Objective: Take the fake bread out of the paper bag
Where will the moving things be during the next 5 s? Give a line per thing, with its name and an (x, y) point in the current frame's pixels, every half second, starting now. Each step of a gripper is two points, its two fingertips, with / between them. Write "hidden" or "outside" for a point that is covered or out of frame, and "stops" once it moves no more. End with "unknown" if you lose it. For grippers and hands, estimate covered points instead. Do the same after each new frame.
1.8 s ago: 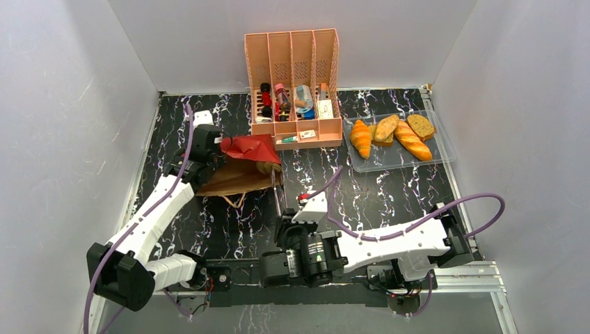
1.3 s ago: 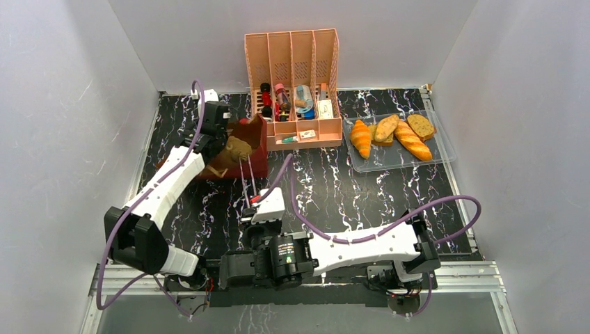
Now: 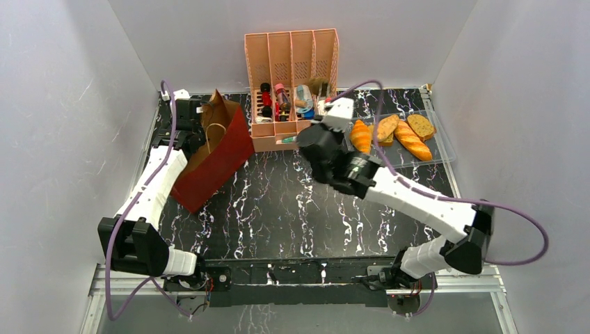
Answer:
brown bread slice: (319, 85) (382, 96) (421, 111) (417, 121) stops
metal tongs: (318, 115) (370, 128) (401, 141) (392, 161) (385, 173) (384, 173) (383, 177) (381, 180) (379, 182) (376, 185) (370, 191)
robot's left gripper: (194, 139)/(194, 139) (195, 138)/(195, 138) (198, 134)/(198, 134) (198, 134)/(198, 134) (194, 141)/(201, 135) (191, 142)/(201, 133) (177, 142)/(190, 128) (176, 148)/(184, 141) (179, 149)/(181, 147) stops
robot's right gripper: (316, 132)/(321, 133) (384, 131)/(388, 133) (404, 139)/(407, 142) (393, 157)/(396, 160) (387, 163)/(393, 168) (385, 167)/(392, 173) (383, 169)/(391, 176) (382, 172)/(389, 178) (375, 173)/(384, 180) (372, 178)/(381, 184) (367, 186)/(375, 191)

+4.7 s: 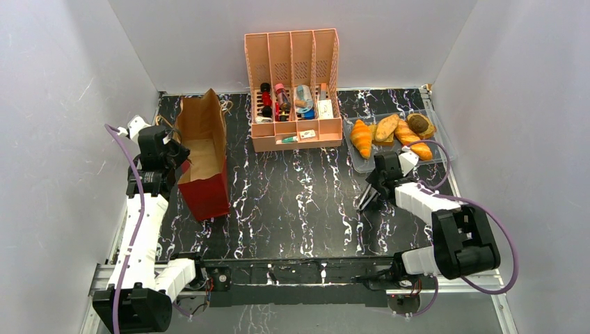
red paper bag: (203, 155) (204, 156) (207, 155) (217, 145) (221, 145) (228, 153) (224, 157) (218, 162) stops
metal tongs: (375, 186) (367, 195) (341, 204) (326, 206) (316, 207) (309, 210) stops
robot's left gripper: (178, 150)/(181, 147) (179, 150)/(182, 148) (185, 149)/(186, 148) (189, 145)/(190, 145) (196, 145)/(196, 144) (200, 153)/(208, 140) (192, 152)/(203, 134) (187, 150)/(199, 131) (191, 150)/(202, 134) (194, 151)/(205, 135) (195, 151)/(206, 136)
robot's right gripper: (372, 182)/(379, 187) (364, 189)/(371, 193) (334, 201)/(340, 202) (323, 205)/(329, 205) (313, 204)/(319, 204) (301, 204)/(313, 203) (296, 204)/(314, 201) (292, 199)/(311, 196) (289, 194)/(309, 191) (258, 171)/(279, 167) (254, 152)/(274, 150)

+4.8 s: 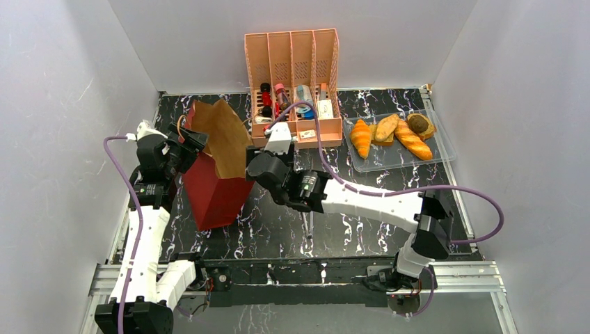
red paper bag: (218, 162) (219, 162) (219, 166) (227, 160) (234, 158) (238, 160) (240, 161) (238, 160) (237, 156) (251, 144) (242, 142)
robot's left gripper: (195, 151)/(205, 136) (196, 150)/(207, 135) (200, 149)/(211, 134) (214, 158)/(225, 143) (218, 152)/(226, 136) (230, 156)/(237, 142) (230, 152)/(235, 137) (232, 151)/(232, 134) (235, 147)/(233, 130) (240, 149)/(238, 136) (244, 153)/(242, 144)
robot's right gripper: (251, 164)/(272, 161) (248, 155)/(266, 153) (251, 164)/(251, 164) (250, 154)/(250, 154) (253, 151)/(253, 151) (253, 150)/(253, 150) (248, 157)/(248, 157) (250, 161)/(250, 161) (241, 160)/(241, 160) (236, 153)/(236, 153) (241, 138)/(241, 138)

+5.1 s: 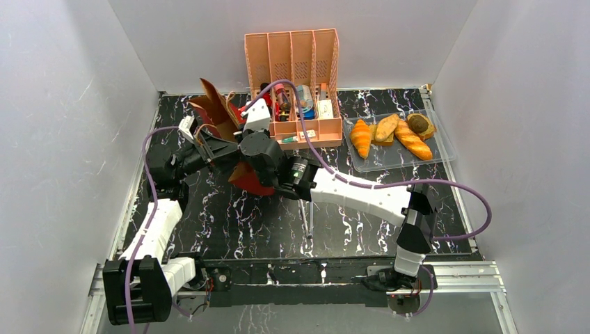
red paper bag: (240, 142) (241, 141) (247, 139) (248, 136) (250, 140) (250, 140) (248, 137) (246, 132) (242, 112) (239, 116) (246, 129)
robot's left gripper: (245, 156)/(244, 147) (248, 156)/(249, 149) (248, 151)/(253, 146) (247, 148)/(257, 144) (253, 157)/(264, 154) (261, 159)/(269, 157) (257, 153)/(265, 153) (252, 146)/(262, 147) (257, 156)/(265, 161) (237, 154)/(250, 160) (168, 150)/(186, 145)
robot's right gripper: (241, 137)/(241, 137) (242, 136)/(242, 136) (247, 134)/(247, 134) (255, 134)/(255, 134) (263, 144)/(263, 144) (265, 145)/(265, 145) (261, 141)/(261, 141) (260, 133)/(260, 133) (253, 106)/(253, 106) (253, 112)/(253, 112) (260, 123)/(260, 123)

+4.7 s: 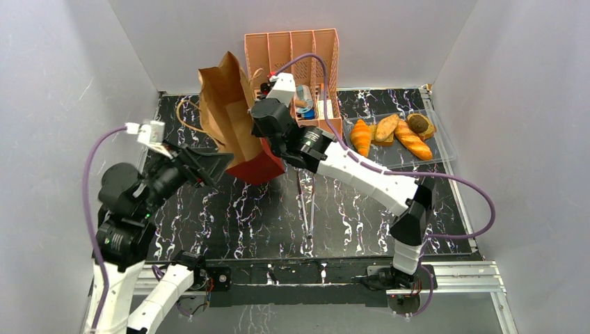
red paper bag: (241, 120) (248, 134) (256, 148) (262, 165) (265, 185) (272, 180) (276, 177) stops
robot's left gripper: (217, 148)/(233, 152) (151, 156)/(169, 145) (159, 163)/(178, 148) (157, 164)/(175, 149) (159, 168)/(178, 152) (165, 172)/(184, 157) (175, 175)/(193, 160) (180, 174)/(198, 160) (184, 169)/(203, 156) (190, 158)/(210, 145) (183, 152)/(202, 140)
robot's right gripper: (254, 118)/(254, 118) (260, 129)/(260, 129) (277, 157)/(277, 157) (280, 171)/(280, 171) (285, 187)/(285, 187) (295, 182)/(295, 182) (297, 176)/(303, 178) (292, 177)/(306, 180) (285, 167)/(309, 168) (320, 143)/(347, 146) (372, 97)/(396, 107)

